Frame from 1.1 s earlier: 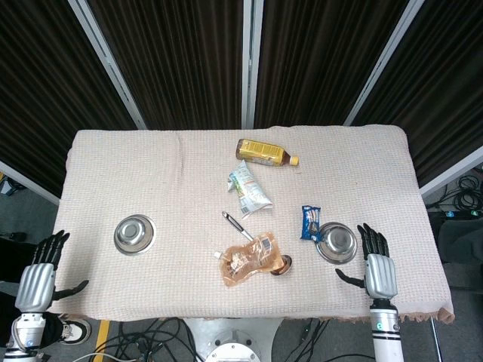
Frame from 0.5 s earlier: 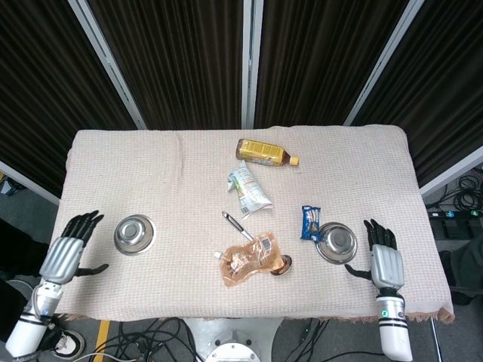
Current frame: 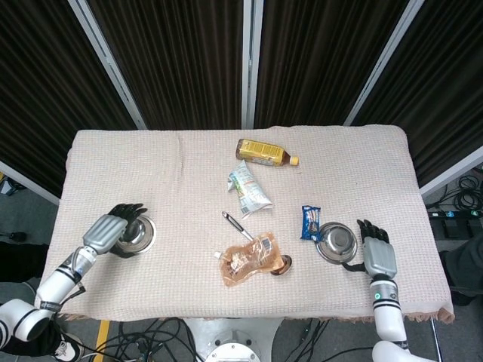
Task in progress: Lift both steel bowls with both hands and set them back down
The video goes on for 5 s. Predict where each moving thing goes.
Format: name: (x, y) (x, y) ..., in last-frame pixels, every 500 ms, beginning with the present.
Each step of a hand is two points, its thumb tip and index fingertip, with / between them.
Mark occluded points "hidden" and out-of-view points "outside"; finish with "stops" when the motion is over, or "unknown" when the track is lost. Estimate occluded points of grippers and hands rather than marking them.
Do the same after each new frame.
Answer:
steel bowl: (134, 235) (134, 235) (134, 235) (137, 233) (127, 218) (131, 201) (160, 195) (195, 200) (194, 195) (185, 196) (137, 203)
steel bowl: (336, 243) (336, 243) (335, 242) (336, 244) (367, 245) (350, 219) (291, 194) (229, 193) (221, 192) (222, 196) (268, 205)
left robot hand: (132, 255)/(147, 209) (130, 254)/(142, 216) (131, 255)/(145, 219) (133, 251)/(143, 215) (125, 239)/(131, 199) (137, 226)/(132, 178) (172, 223)/(159, 168) (204, 229)/(197, 173) (202, 222)/(193, 169) (192, 222)/(185, 171) (145, 228)/(137, 181)
right robot hand: (342, 263)/(357, 219) (331, 261)/(342, 216) (326, 262)/(334, 220) (327, 262)/(335, 224) (356, 264)/(369, 225) (335, 241)/(354, 199) (277, 217)/(293, 172) (227, 215)/(231, 171) (221, 212)/(223, 172) (221, 216)/(220, 177) (264, 227)/(266, 182)

